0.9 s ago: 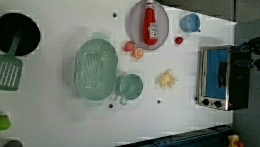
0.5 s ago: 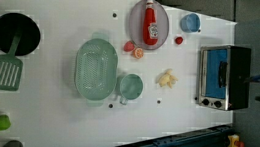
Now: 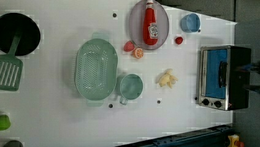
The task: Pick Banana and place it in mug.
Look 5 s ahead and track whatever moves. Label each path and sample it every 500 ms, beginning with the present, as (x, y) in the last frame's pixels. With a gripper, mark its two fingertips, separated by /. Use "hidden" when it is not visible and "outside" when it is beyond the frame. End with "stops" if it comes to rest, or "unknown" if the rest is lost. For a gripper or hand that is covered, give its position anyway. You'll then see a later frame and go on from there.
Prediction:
peeled yellow toy banana: (167, 79) (167, 79) (167, 79) (167, 79) (169, 78) (198, 78) (211, 77) (181, 86) (139, 88) (135, 91) (129, 83)
black robot gripper: (236, 69)/(243, 86) (182, 76)/(193, 88) (166, 76)/(176, 85) (161, 77)/(169, 84) (164, 78)/(171, 83) (194, 78)/(201, 84) (206, 77)/(215, 84) (176, 86)/(185, 93) (134, 88)/(142, 95) (131, 89)/(140, 96) (133, 81)/(147, 95)

